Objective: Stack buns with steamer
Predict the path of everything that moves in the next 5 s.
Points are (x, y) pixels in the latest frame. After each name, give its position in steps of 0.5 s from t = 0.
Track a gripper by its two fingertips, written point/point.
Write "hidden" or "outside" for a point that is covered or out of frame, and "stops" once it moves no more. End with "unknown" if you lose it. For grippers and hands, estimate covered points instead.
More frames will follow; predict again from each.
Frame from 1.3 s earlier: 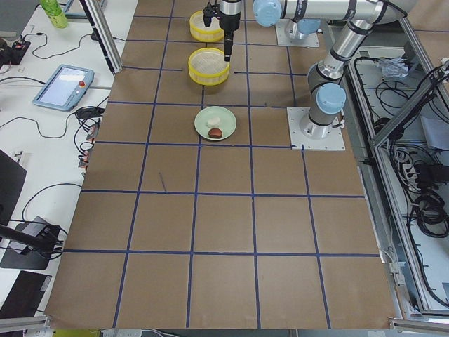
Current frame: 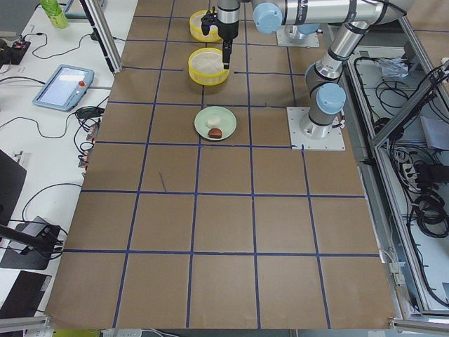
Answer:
white bun: (213, 121) (213, 121) (213, 121) (213, 121) (213, 121) (212, 121) (207, 111) (203, 80) (205, 68) (204, 67) hidden
yellow steamer tray: (208, 26) (208, 26) (208, 26) (208, 26) (208, 26) (208, 26) (209, 23) (212, 5) (212, 5) (212, 7) (209, 18)
right gripper: (226, 69)/(226, 62) (219, 90)/(219, 83) (212, 111)/(212, 104) (213, 120)/(213, 113) (215, 122)/(214, 116) (214, 122)/(214, 117) (211, 111)/(211, 106) (208, 80)/(208, 76) (209, 68)/(209, 64) (212, 67)/(212, 61) (210, 79)/(211, 73)

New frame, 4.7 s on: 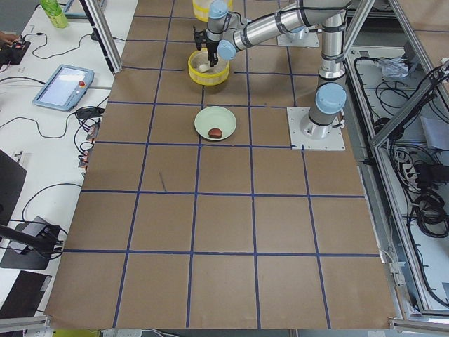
brown bun: (215, 133) (215, 133) (215, 133) (215, 133) (215, 133) (216, 131) (216, 128) (209, 97) (203, 67) (206, 46) (211, 48)
yellow steamer tray: (212, 7) (207, 23) (203, 38) (203, 49) (207, 54) stops
right gripper: (213, 67)/(213, 61) (209, 84)/(209, 78) (205, 101)/(206, 94) (206, 119)/(206, 111) (213, 135)/(213, 128) (213, 135)/(213, 128) (214, 132)/(214, 125) (209, 100)/(209, 94) (205, 69)/(205, 64) (208, 48)/(208, 43) (210, 50)/(211, 45)

